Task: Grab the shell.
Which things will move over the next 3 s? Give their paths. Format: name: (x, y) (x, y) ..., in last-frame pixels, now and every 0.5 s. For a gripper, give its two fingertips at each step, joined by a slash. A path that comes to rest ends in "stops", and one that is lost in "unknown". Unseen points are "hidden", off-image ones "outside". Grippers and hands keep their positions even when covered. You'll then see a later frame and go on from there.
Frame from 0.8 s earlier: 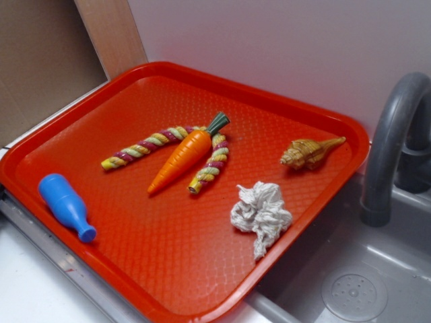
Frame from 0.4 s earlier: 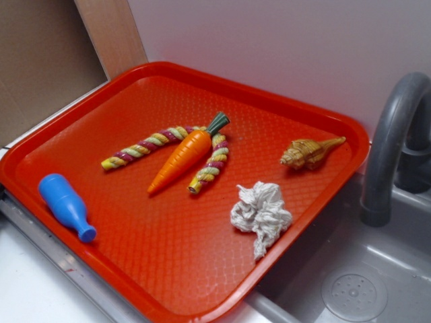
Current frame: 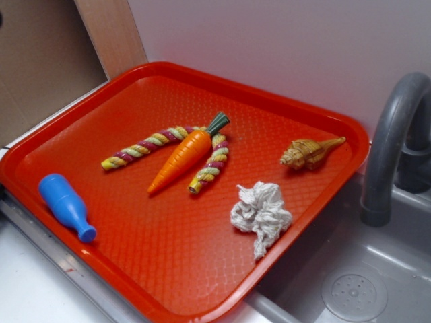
tan spiral seashell: (310, 153) (310, 153) (310, 152) (309, 151) (308, 148) (296, 150) (214, 114)
robot's right gripper: outside (81, 50)/(110, 68) (180, 97)/(210, 120) (267, 134)/(303, 162) (299, 145)/(329, 171) (296, 149)/(323, 171) (215, 118)/(241, 135)

